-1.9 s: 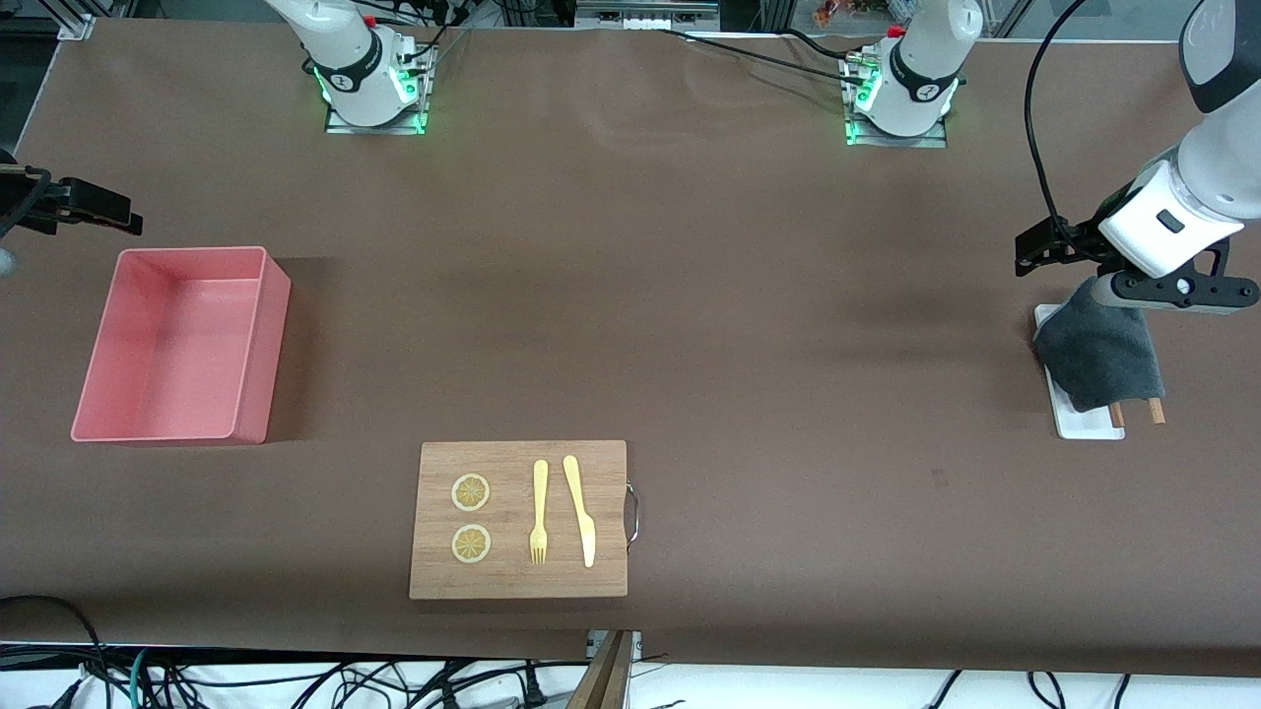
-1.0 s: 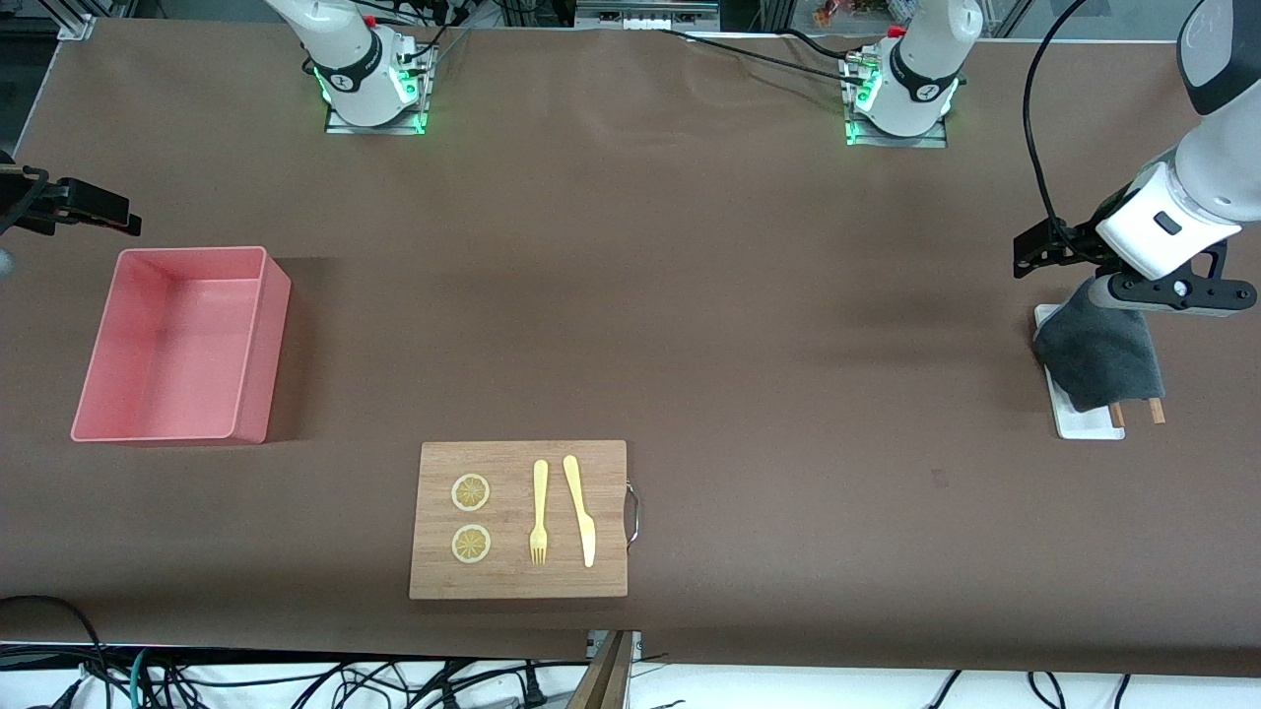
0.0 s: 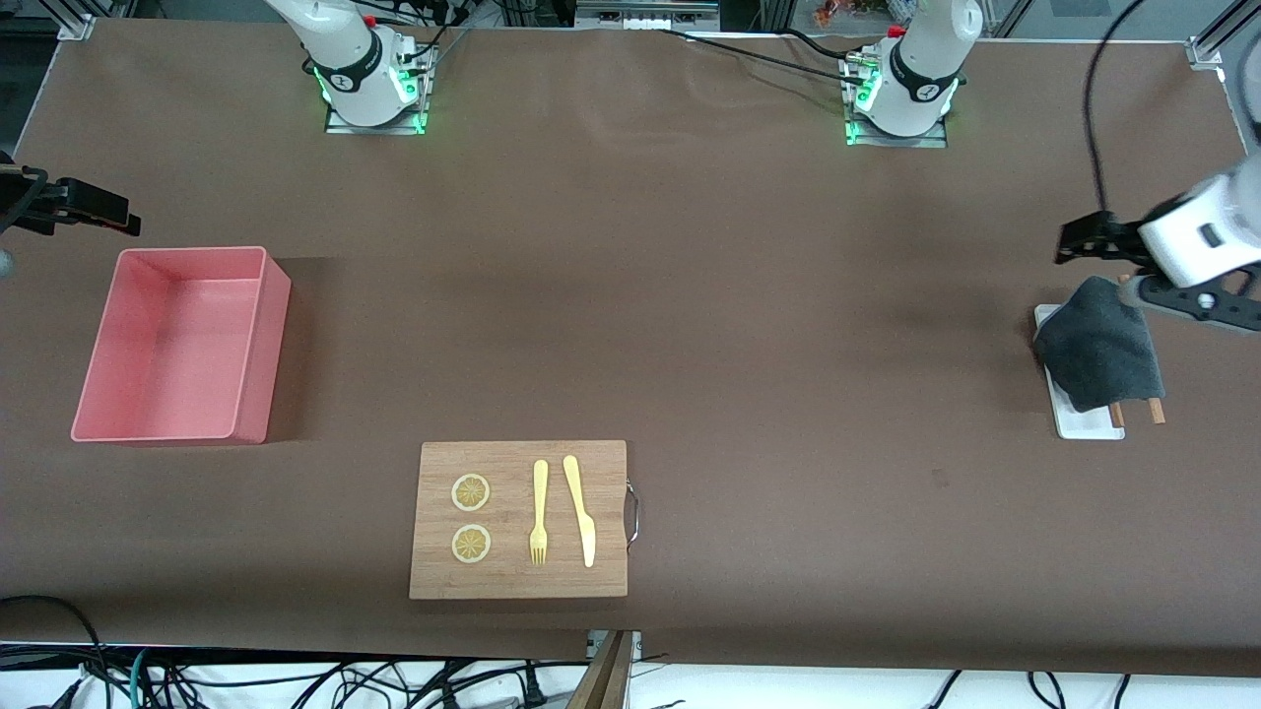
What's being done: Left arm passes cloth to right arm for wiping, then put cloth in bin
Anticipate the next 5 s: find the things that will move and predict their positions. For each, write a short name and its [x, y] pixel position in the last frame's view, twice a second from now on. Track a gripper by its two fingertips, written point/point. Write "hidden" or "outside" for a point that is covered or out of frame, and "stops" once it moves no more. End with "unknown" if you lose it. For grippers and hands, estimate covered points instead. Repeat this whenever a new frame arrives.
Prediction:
dark grey cloth: [1099, 347] [1099, 347] [1099, 347] [1099, 347] [1099, 347] [1099, 347] [1099, 347] [1099, 345] [1121, 333] [1146, 328] [1010, 347]
robot's left gripper: [1058, 256]/[1131, 275] [1169, 269]/[1230, 309] [1226, 317]/outside [1230, 347]/[1257, 404] [1181, 360]/[1187, 414] [1151, 355]/[1149, 407] [1130, 367]/[1129, 393] [1139, 377]/[1139, 378] [1185, 333]/[1185, 334] [1209, 292]/[1209, 294] [1054, 299]/[1055, 301]
robot's right gripper: [55, 227]/[134, 228] [55, 227]/[134, 228] [55, 228]/[134, 229] [55, 229]/[135, 230] [55, 229]/[134, 230] [54, 230]/[133, 231] [61, 233]/[139, 233] [82, 246]/[156, 246] [87, 249]/[160, 249] [90, 249]/[163, 249] [149, 258]/[220, 261]

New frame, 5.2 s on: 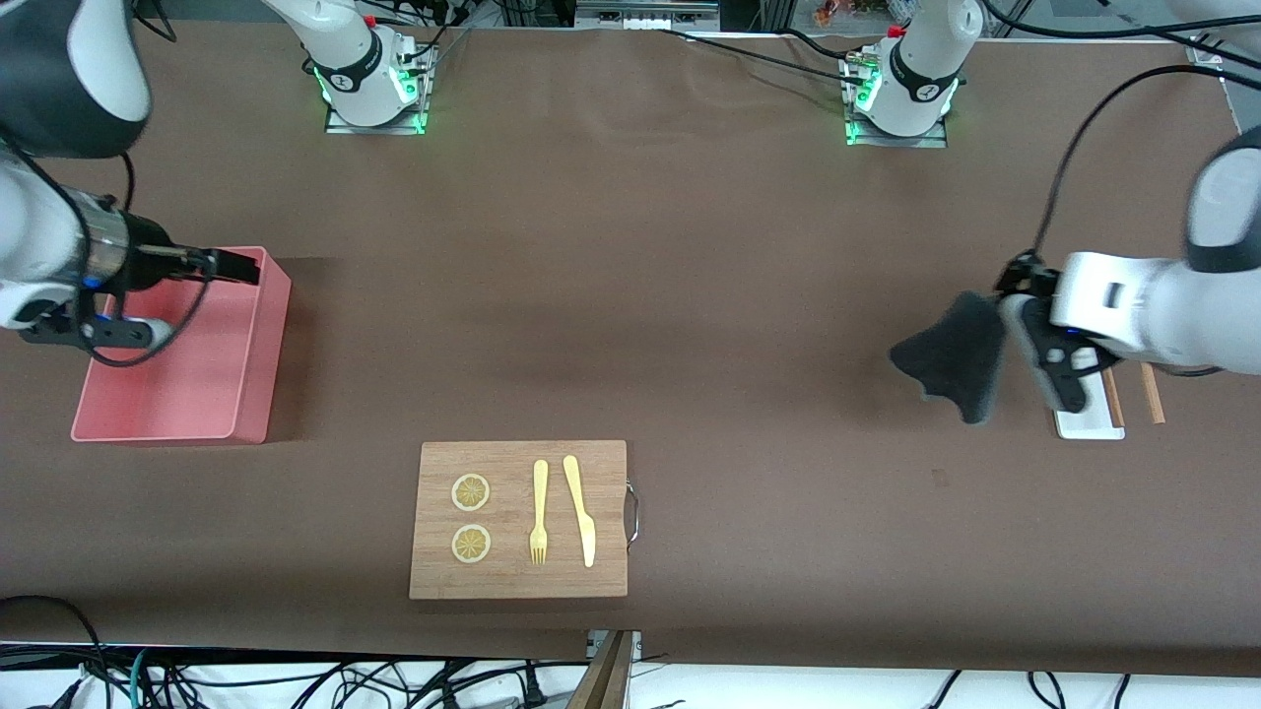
dark grey cloth: [954, 354] [758, 338] [631, 323] [562, 325] [544, 311] stops
robot's left gripper: [981, 304]/[982, 306] [777, 285]/[777, 287] [646, 283]/[646, 285] [549, 268]/[550, 270] stops
robot's right gripper: [186, 273]/[256, 278] [298, 318]/[360, 330] [382, 349]/[437, 370] [441, 351]/[490, 374] [456, 337]/[504, 361] [469, 310]/[515, 336] [452, 308]/[498, 333] [471, 299]/[513, 324] [475, 303]/[510, 331] [490, 304]/[517, 333] [510, 314]/[514, 318]

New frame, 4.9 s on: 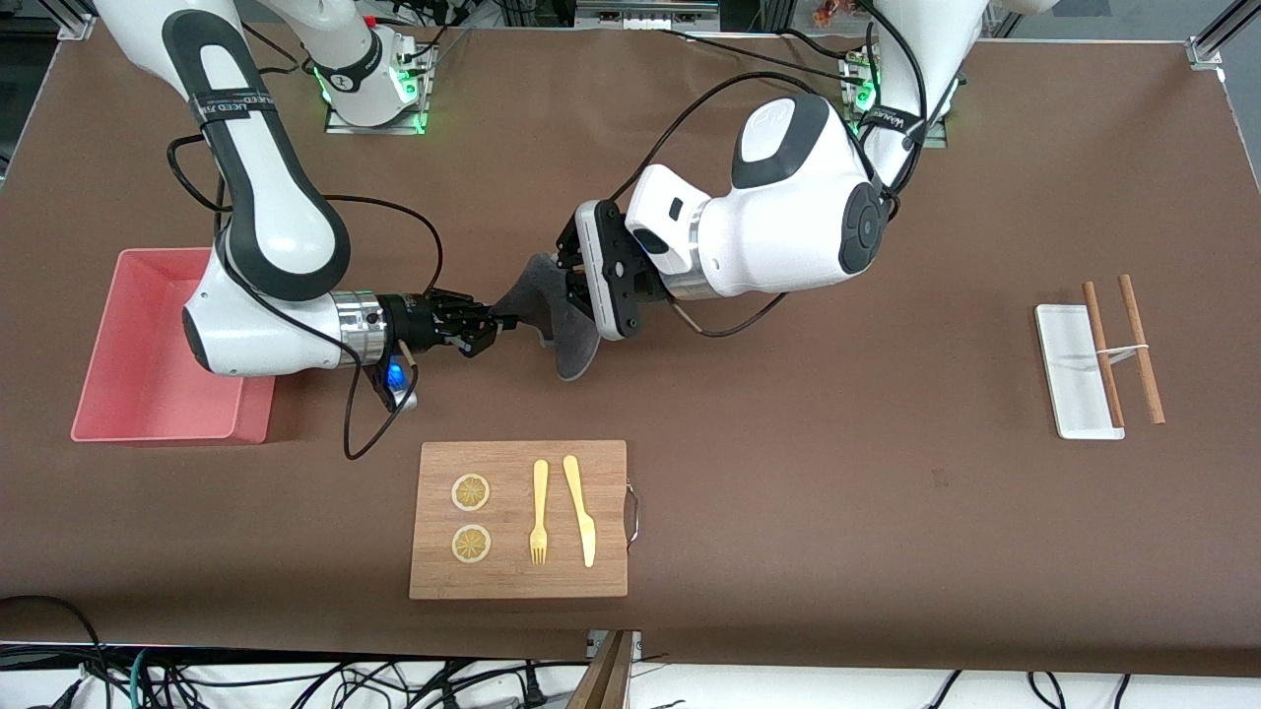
dark grey cloth: [550, 311] [550, 311] [540, 309] [481, 322] [491, 341] [450, 344] [388, 341] [397, 344] [460, 350] [553, 357] [565, 360]
robot's left gripper: [542, 271]/[543, 273] [542, 271]/[543, 273] [540, 261]/[545, 283] [542, 234]/[559, 308] [563, 242]/[583, 320] [709, 282]/[733, 356] [842, 282]/[881, 349] [880, 271]/[940, 325] [1008, 305]/[1087, 338] [1096, 271]/[1184, 280] [1084, 256]/[1172, 263]
robot's right gripper: [507, 311]/[516, 321] [512, 315]/[513, 316] [501, 318]/[501, 318] [480, 316]/[481, 316] [454, 312]/[455, 312] [381, 326]/[382, 327] [304, 330]/[305, 330] [357, 344]/[358, 345] [447, 354]/[447, 354] [535, 354]/[536, 355] [521, 352]/[522, 352]

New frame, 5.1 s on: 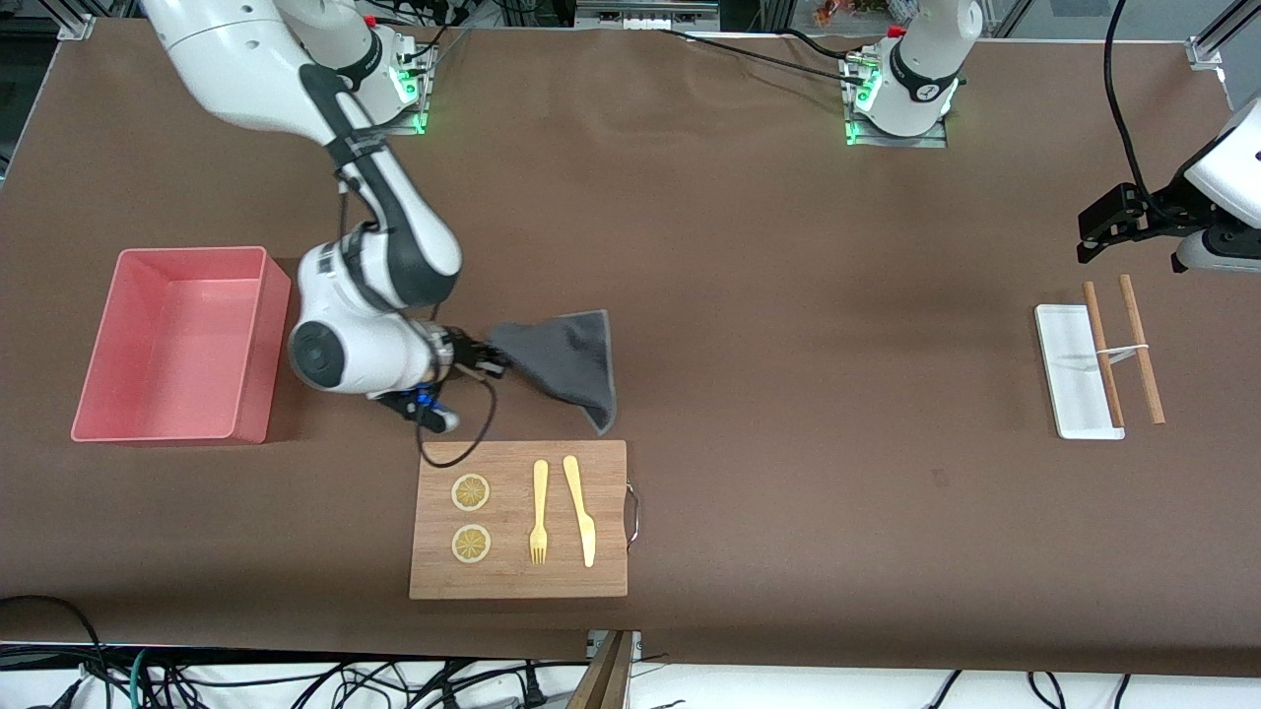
dark grey cloth: [564, 360] [464, 357] [385, 356] [304, 332] [184, 300] [161, 289] [192, 299] [216, 315] [223, 322] stops
robot's right gripper: [496, 353]/[497, 353] [386, 354]/[387, 354] [321, 350]/[322, 350] [243, 305]/[244, 305] [105, 259]/[106, 259] [71, 248]/[72, 248] [135, 283]/[137, 283] [171, 314]/[174, 314] [171, 340]/[189, 338] [100, 352]/[160, 347] [69, 301]/[141, 284]

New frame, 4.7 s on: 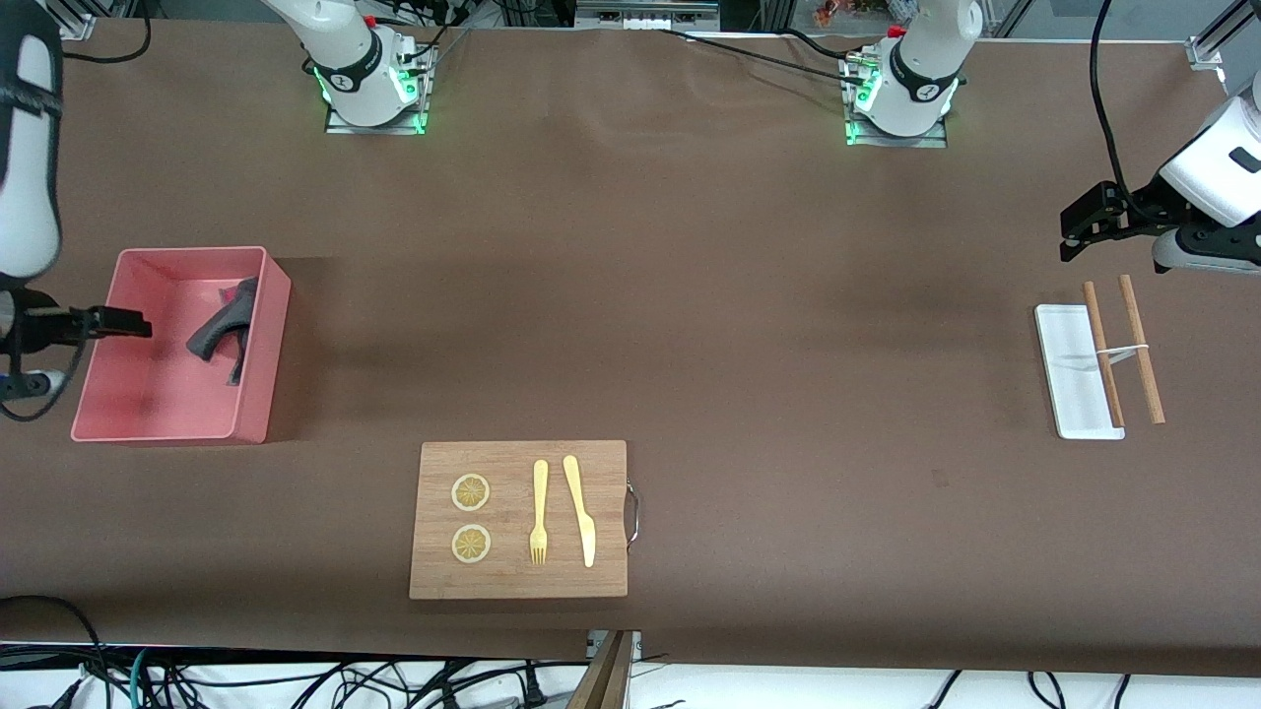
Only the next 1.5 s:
robot's right gripper: [81, 337]/[146, 329] [73, 280]/[147, 259] [70, 230]/[150, 216] [47, 204]/[133, 191]

